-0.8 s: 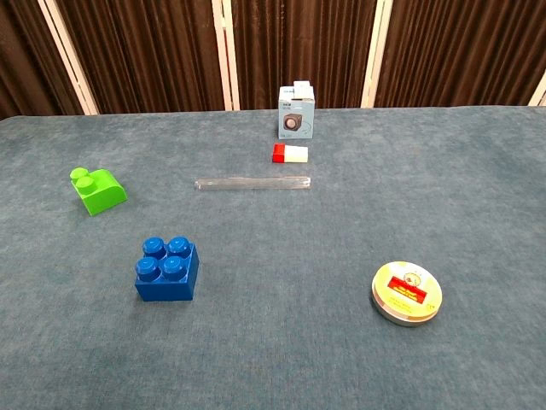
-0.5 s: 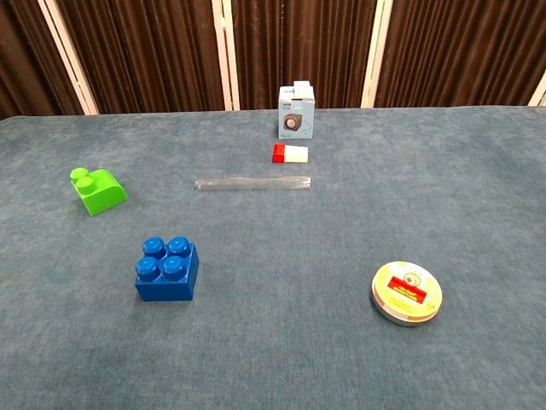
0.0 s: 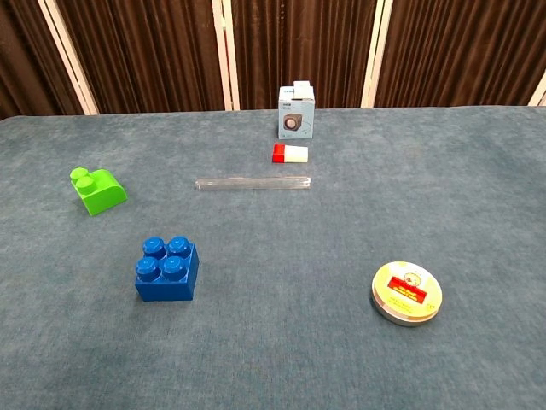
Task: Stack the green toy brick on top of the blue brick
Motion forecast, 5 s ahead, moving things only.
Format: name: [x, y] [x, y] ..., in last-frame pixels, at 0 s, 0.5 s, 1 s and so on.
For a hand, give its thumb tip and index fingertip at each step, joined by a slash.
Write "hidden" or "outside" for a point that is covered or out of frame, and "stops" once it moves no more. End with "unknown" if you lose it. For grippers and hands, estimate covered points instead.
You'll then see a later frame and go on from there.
green toy brick: [99, 191] [99, 191] [99, 191] [124, 180] [145, 190] [152, 223] [151, 236] [153, 248] [157, 252] stops
five-fingered robot hand: outside [46, 191]/[108, 133] [76, 206]/[130, 167] [105, 195]/[149, 162] [124, 204]/[172, 181] [121, 234]/[186, 221] [120, 245]/[185, 236] [122, 258]/[185, 248] [127, 263]/[189, 254] [119, 258]/[206, 239] [67, 211]/[163, 154]

